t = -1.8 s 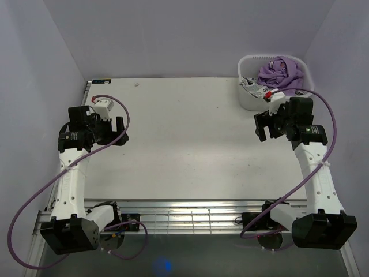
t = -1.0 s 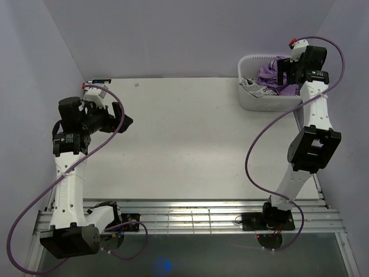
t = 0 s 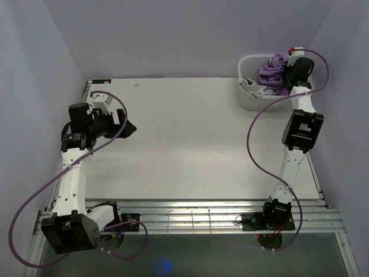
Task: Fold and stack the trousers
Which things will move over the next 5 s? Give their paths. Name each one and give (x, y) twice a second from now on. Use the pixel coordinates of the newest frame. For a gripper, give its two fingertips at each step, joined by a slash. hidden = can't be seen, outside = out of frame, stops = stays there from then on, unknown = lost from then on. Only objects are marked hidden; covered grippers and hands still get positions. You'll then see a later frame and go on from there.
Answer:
purple trousers: (279, 75) (286, 60) (250, 37) (197, 113) (186, 136) (188, 135) (184, 125) (181, 129) (181, 143) (180, 145) (179, 145)
robot's left gripper: (120, 127)/(136, 128) (117, 125)/(133, 125) (110, 120)/(127, 118) (117, 120)/(133, 123) (140, 132)/(151, 137) (156, 121)/(166, 124) (165, 118)/(165, 118) (126, 121)/(126, 121) (121, 158)/(124, 164) (122, 129)/(129, 139) (135, 143)/(136, 146)
robot's right gripper: (284, 74)/(286, 74) (298, 46)/(299, 46) outside (201, 121)/(212, 111) (204, 130)/(215, 122) (191, 118)/(202, 112) (200, 111)/(201, 111) (227, 128)/(227, 127) (230, 164)/(238, 155) (222, 129)/(231, 120) (209, 128)/(213, 125)

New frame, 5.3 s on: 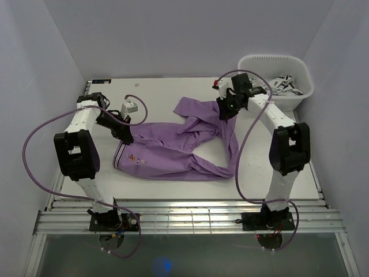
purple trousers: (179, 145) (183, 150) (181, 158) (181, 158) (182, 158) (182, 158) (183, 158) (188, 157) (189, 157) (189, 157) (187, 152)
robot's left gripper: (133, 141)/(133, 141) (122, 168)/(122, 168) (110, 140)/(119, 152) (119, 129)/(129, 132) (124, 136)/(128, 137) (122, 135)/(128, 136) (123, 135)/(126, 136) (118, 135)/(118, 135) (118, 135)/(118, 135) (118, 135)/(118, 135) (106, 134)/(106, 134)
robot's right gripper: (220, 118)/(220, 118) (259, 159)/(259, 159) (250, 142)/(262, 129) (227, 131)/(234, 125) (275, 160)/(275, 160) (259, 142)/(272, 135) (251, 145)/(251, 145) (285, 157)/(299, 152) (235, 139)/(247, 133) (220, 134)/(226, 130) (269, 139)/(269, 139)

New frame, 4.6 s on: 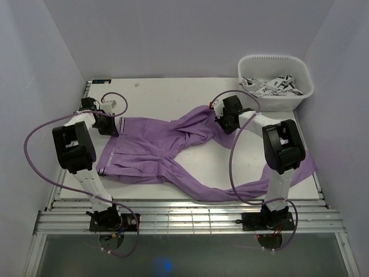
purple trousers: (189, 156) (186, 151) (184, 149) (184, 149) (186, 152) (188, 154) (188, 153) (188, 153) (188, 153) (188, 153) (185, 154)
robot's left gripper: (118, 135)/(118, 135) (100, 135)/(100, 135) (98, 135)/(98, 135) (99, 136)/(99, 136) (98, 134)/(98, 134) (96, 133)/(96, 133) (90, 132)/(97, 131) (107, 123)/(114, 123) (107, 126)/(113, 126) (106, 129)/(106, 129) (99, 130)/(99, 130)
robot's right gripper: (226, 132)/(227, 132) (283, 140)/(283, 140) (260, 137)/(275, 128) (232, 140)/(239, 135) (280, 142)/(280, 142) (293, 143)/(293, 143) (278, 137)/(290, 130) (284, 140)/(293, 133) (295, 141)/(303, 130) (296, 141)/(296, 141) (313, 130)/(313, 130)

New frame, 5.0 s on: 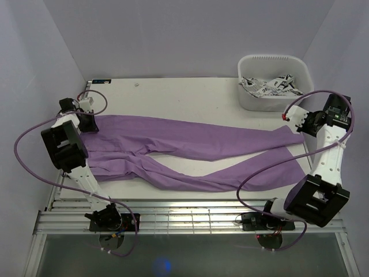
purple trousers: (184, 154) (180, 153) (180, 153) (180, 153) (183, 156) (184, 158) (183, 158) (183, 158) (180, 151) (175, 150) (175, 150)
robot's left gripper: (98, 130)/(98, 130) (91, 132)/(91, 132) (91, 132)/(91, 132) (91, 132)/(91, 132) (91, 132)/(91, 132) (80, 123)/(80, 123) (78, 118)/(81, 118) (121, 125)/(125, 126) (119, 118)/(120, 118) (105, 114)/(114, 113) (90, 142)/(100, 142)
robot's right gripper: (314, 130)/(314, 130) (293, 145)/(300, 131) (286, 140)/(291, 126) (290, 131)/(290, 131) (303, 129)/(303, 129) (300, 152)/(300, 152) (289, 137)/(293, 119) (278, 151)/(283, 144) (278, 150)/(283, 147) (276, 142)/(287, 135) (282, 173)/(287, 157)

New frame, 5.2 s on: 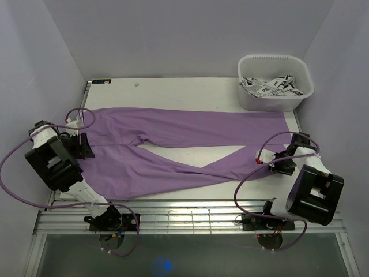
purple trousers: (175, 150) (175, 150) (175, 150) (175, 150) (176, 149) (177, 150) (180, 144) (180, 141) stops
robot's left gripper: (86, 157)/(95, 156) (85, 156)/(91, 156) (87, 159)/(95, 158) (85, 159)/(93, 158) (85, 158)/(91, 157) (88, 157)/(93, 157) (86, 136)/(86, 136) (84, 132)/(84, 132) (80, 133)/(86, 133) (89, 152)/(95, 152) (87, 155)/(88, 155)
robot's right gripper: (281, 172)/(281, 167) (293, 151)/(293, 151) (286, 183)/(288, 166) (285, 162)/(285, 158) (298, 156)/(298, 156) (299, 167)/(299, 167) (293, 160)/(293, 160) (286, 151)/(289, 143) (296, 160)/(300, 151) (283, 176)/(287, 165) (289, 168)/(289, 168)

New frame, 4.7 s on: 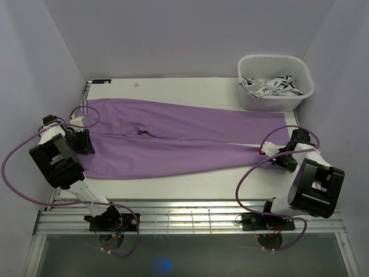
purple trousers: (180, 140) (182, 142) (183, 145) (183, 145) (185, 147) (187, 149) (188, 153) (190, 158) (191, 160) stops
robot's left gripper: (88, 152)/(95, 152) (85, 152)/(85, 152) (83, 156)/(91, 156) (89, 165)/(95, 165) (95, 178)/(98, 179) (87, 142)/(93, 142) (96, 134)/(100, 133) (94, 146)/(102, 147) (85, 106)/(94, 111) (98, 118)/(103, 123) (99, 121)/(104, 126)
robot's right gripper: (285, 169)/(286, 167) (295, 166)/(295, 166) (303, 193)/(302, 175) (288, 147)/(289, 144) (280, 168)/(280, 167) (269, 129)/(271, 127) (271, 138)/(272, 136) (285, 153)/(286, 152) (283, 128)/(291, 115) (289, 123)/(298, 109) (285, 126)/(294, 114)

